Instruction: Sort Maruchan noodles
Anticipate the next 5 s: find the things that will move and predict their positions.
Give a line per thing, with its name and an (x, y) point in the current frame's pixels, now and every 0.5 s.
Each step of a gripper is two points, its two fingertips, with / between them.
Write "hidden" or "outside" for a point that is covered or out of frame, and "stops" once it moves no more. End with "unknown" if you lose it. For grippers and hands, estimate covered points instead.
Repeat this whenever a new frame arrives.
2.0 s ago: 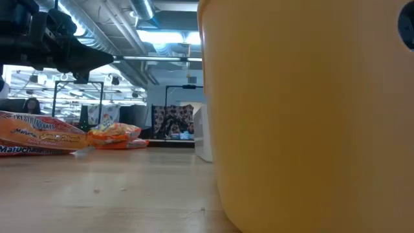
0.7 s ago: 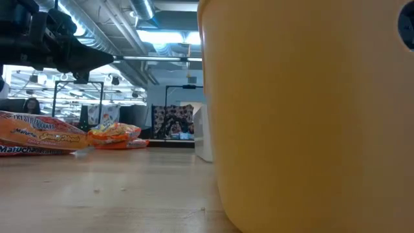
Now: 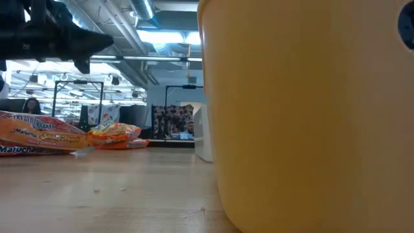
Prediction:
left gripper: (114, 41)/(113, 41) (118, 35)/(116, 36) (126, 38)/(124, 39) (129, 41)/(128, 41) (128, 37)/(126, 38) (125, 31)/(124, 32) (124, 29)/(123, 30) (124, 29)/(123, 30) (124, 29)/(123, 30) (124, 24)/(123, 25) (127, 28)/(126, 29)

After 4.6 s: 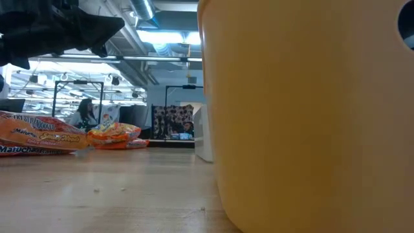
left gripper: (124, 23)/(123, 23) (128, 30)/(127, 30) (129, 34)/(128, 34) stops

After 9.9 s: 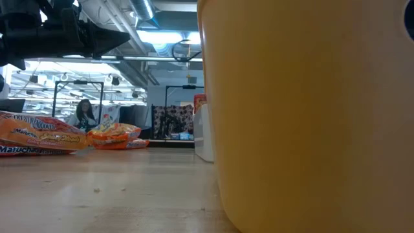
gray plastic bin: hidden hidden (198, 135) (204, 135) (204, 135) (204, 135) (204, 135) (204, 135) (207, 135) (208, 135) (204, 135)
red noodle packet: (206, 109) (200, 110) (201, 111) (213, 111) (215, 105) hidden hidden hidden hidden hidden hidden
left gripper: (130, 36)/(129, 37) (130, 36)/(129, 37) (130, 37)/(129, 38) (131, 40)/(130, 41) (159, 75)/(157, 76) (179, 115)/(177, 115) (190, 132)/(188, 132) (192, 136)/(190, 135) (190, 135)/(188, 134) (188, 132)/(186, 131) (185, 131)/(182, 130)

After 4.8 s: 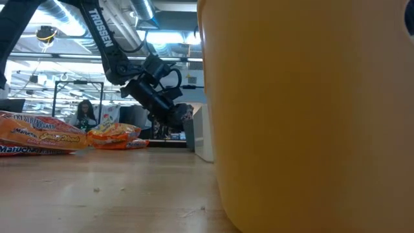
red noodle packet: hidden hidden hidden (200, 107) (205, 109) (207, 111) (208, 113) (208, 115) hidden hidden hidden
left gripper: (184, 131)/(182, 130) (185, 131)/(182, 130) (186, 131)/(183, 131) (186, 131)/(184, 131) (188, 130)/(185, 130) (188, 130)/(186, 130) (188, 130)/(186, 130) (188, 130)/(186, 130) (189, 129)/(186, 129) (190, 128)/(187, 128) (188, 109)/(185, 109)

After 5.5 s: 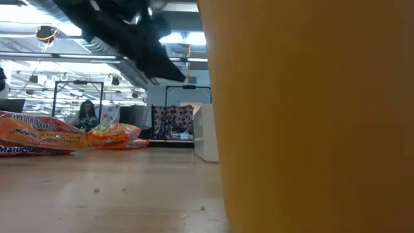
left gripper: (186, 80)/(183, 80) (174, 74)/(172, 75) (175, 72)/(173, 73) (173, 76)/(171, 77) stops

